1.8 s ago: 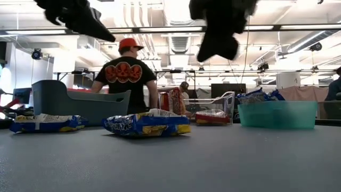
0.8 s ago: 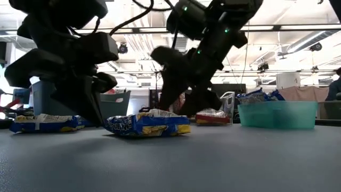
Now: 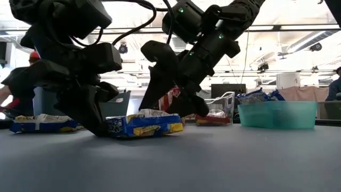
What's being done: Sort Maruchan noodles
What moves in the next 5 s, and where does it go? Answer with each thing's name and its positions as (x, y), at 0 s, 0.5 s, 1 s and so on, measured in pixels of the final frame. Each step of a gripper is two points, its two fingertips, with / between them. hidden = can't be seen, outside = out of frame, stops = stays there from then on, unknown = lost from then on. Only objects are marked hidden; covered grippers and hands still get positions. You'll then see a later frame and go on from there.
blue ramen packet: (143, 124) (139, 118) (134, 112) (136, 106) (142, 114) (149, 121) (151, 124) (152, 125) (151, 122) (149, 124) (143, 117)
robot's left gripper: (103, 136)/(103, 136) (102, 136)/(102, 136) (98, 121)/(98, 121) (99, 107)/(97, 107) (102, 98)/(101, 98) (121, 54)/(120, 54) (128, 87)/(128, 87) (133, 117)/(133, 117) (115, 137)/(115, 137) (116, 136)/(116, 136) (115, 131)/(115, 131)
robot's right gripper: (140, 110)/(155, 124) (144, 103)/(149, 109) (145, 98)/(146, 100) (146, 87)/(147, 88) (147, 86)/(147, 86) (174, 77)/(174, 77) (197, 106)/(201, 110) (174, 99)/(188, 113) (156, 103)/(172, 121) (148, 115)/(160, 129) (145, 103)/(152, 113)

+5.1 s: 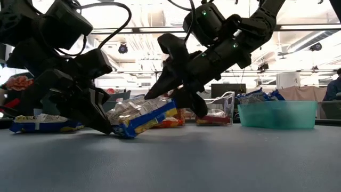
blue ramen packet: (142, 116) (136, 110) (134, 108) (137, 109) (148, 107) (148, 105) (156, 103) (186, 95) (227, 82) (269, 69) (275, 84)
robot's left gripper: (113, 129)/(113, 129) (116, 130)/(116, 130) (124, 123)/(124, 123) (119, 126)/(119, 126) (123, 121)/(123, 121) (123, 121)/(123, 121) (126, 115)/(124, 115) (126, 87)/(123, 85) (127, 54)/(125, 50) stops
robot's right gripper: (144, 99)/(151, 109) (141, 92)/(147, 102) (137, 81)/(144, 98) (140, 90)/(149, 105) (142, 97)/(150, 107) (143, 97)/(149, 105) (146, 93)/(152, 101) (175, 73)/(180, 79) (229, 54)/(234, 56) (263, 67)/(268, 66) (270, 82)/(275, 80)

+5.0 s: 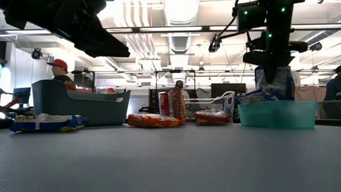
blue ramen packet: (275, 84) (277, 92) (277, 94) (278, 97) (279, 100) (280, 102) (282, 104) stops
robot's left gripper: (129, 55)/(127, 51) (129, 55)/(127, 51) (129, 54)/(127, 51) (129, 54)/(128, 50) (129, 54)/(128, 49) (130, 53)/(128, 49) (131, 51)/(129, 46) (131, 52)/(130, 47) (139, 69)/(140, 69) (148, 94)/(150, 97) (153, 113)/(156, 120)
robot's right gripper: (270, 82)/(275, 80) (271, 92)/(277, 90) (271, 92)/(277, 90) (269, 93)/(281, 88) (262, 78)/(267, 77) (273, 88)/(273, 88) (273, 93)/(273, 93) (252, 75)/(252, 75) (226, 57)/(226, 57) (221, 41)/(221, 42) (228, 41)/(228, 41)

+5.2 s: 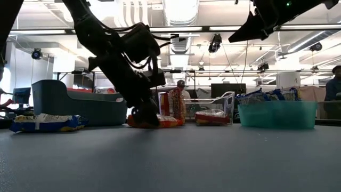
orange chicken ramen packet: (154, 121) (157, 113) (153, 106) (149, 111) (155, 125) (155, 125) (157, 124) (159, 119) (160, 116) (163, 124) (163, 124)
robot's left gripper: (154, 117)/(157, 124) (158, 118)/(158, 118) (160, 70)/(160, 70) (146, 80)/(146, 80) (156, 68)/(156, 68) (141, 108)/(132, 111) (141, 123)/(133, 132) (139, 118)/(138, 119) (150, 73)/(150, 73) (146, 66)/(146, 66) (145, 100)/(140, 101)

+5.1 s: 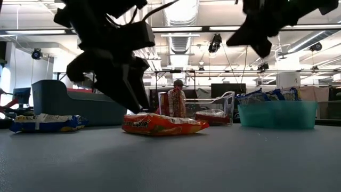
orange chicken ramen packet: (163, 124) (163, 125) (163, 125) (161, 125) (161, 120) (159, 118) (154, 121) (150, 124) stops
robot's left gripper: (146, 105)/(138, 109) (140, 114)/(127, 121) (140, 110)/(131, 121) (138, 116)/(129, 128) (136, 118)/(131, 124) (136, 109)/(136, 109) (143, 56)/(143, 56) (113, 80)/(113, 80) (126, 95)/(118, 94) (113, 99)/(102, 101) (101, 58)/(96, 58)
robot's right gripper: (226, 42)/(226, 43) (206, 79)/(209, 84) (202, 122)/(204, 123) (183, 131)/(184, 131) (183, 120)/(183, 120) (186, 95)/(186, 95) (197, 59)/(197, 59) (211, 96)/(211, 96) (186, 107)/(186, 107) (159, 98)/(161, 97) (149, 134)/(153, 124)

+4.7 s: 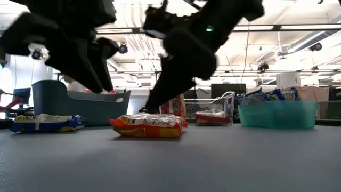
orange chicken ramen packet: (148, 125) (151, 123) (154, 113) (159, 97) (165, 82) (167, 75) (168, 69) (156, 64) (122, 60) (89, 57) (83, 63)
robot's left gripper: (109, 90)/(100, 91) (95, 40)/(91, 38) (97, 46)/(93, 45) (111, 31)/(108, 29) (132, 36)/(124, 32) (151, 66)/(149, 70) (155, 60)/(155, 60) (140, 33)/(140, 33) (105, 29)/(105, 29) (84, 45)/(85, 45) (75, 54)/(75, 54)
robot's right gripper: (149, 108)/(152, 104) (153, 135)/(157, 124) (156, 124)/(156, 124) (165, 63)/(165, 63) (173, 54)/(173, 54) (175, 59)/(175, 60) (166, 40)/(166, 45) outside/(175, 2) outside/(184, 6) outside/(190, 8) (189, 14)/(190, 21)

